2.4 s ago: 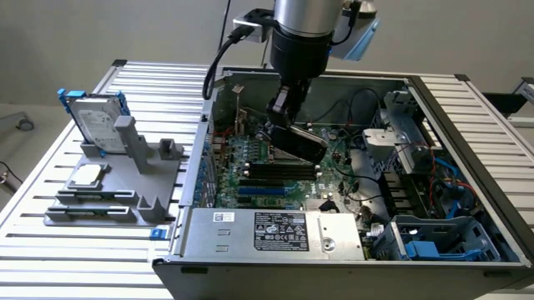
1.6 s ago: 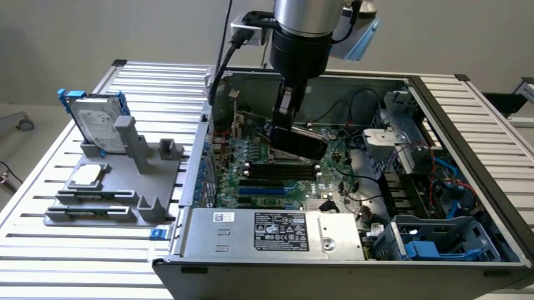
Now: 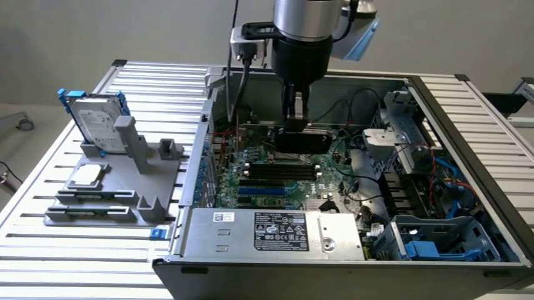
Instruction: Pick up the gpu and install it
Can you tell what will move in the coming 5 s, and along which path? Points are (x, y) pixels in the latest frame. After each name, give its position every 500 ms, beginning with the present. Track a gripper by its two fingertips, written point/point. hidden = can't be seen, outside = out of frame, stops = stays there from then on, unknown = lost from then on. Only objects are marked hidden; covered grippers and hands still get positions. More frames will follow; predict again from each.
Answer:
graphics card with black cooler: (290, 139) (287, 144) (285, 149) (283, 154) (281, 159) (276, 162) (271, 164) (266, 167) (265, 169) (265, 172) (264, 174)
gripper: (287, 131)/(288, 137) (287, 134)/(288, 141) (283, 140)/(284, 147) (282, 144)/(283, 151) (281, 150)/(282, 157) (277, 152)/(278, 159) (273, 156)/(274, 163) (270, 159)/(270, 167) (268, 162)/(269, 169) (268, 164)/(268, 171) (267, 166)/(268, 173)

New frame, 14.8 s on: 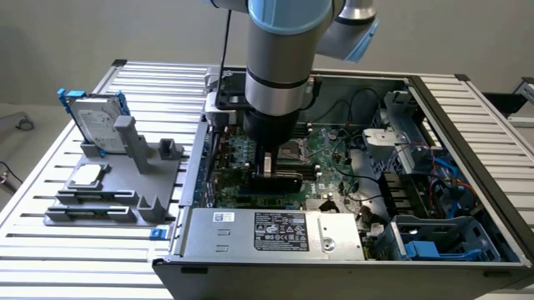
gripper: (261, 174)/(262, 182) (261, 169)/(261, 184) (261, 164)/(261, 181) (261, 158)/(261, 175) (261, 152)/(261, 168) (261, 156)/(261, 162) (261, 159)/(261, 159) (261, 159)/(261, 159) (261, 159)/(261, 159) (261, 159)/(261, 159) (257, 161)/(257, 161)

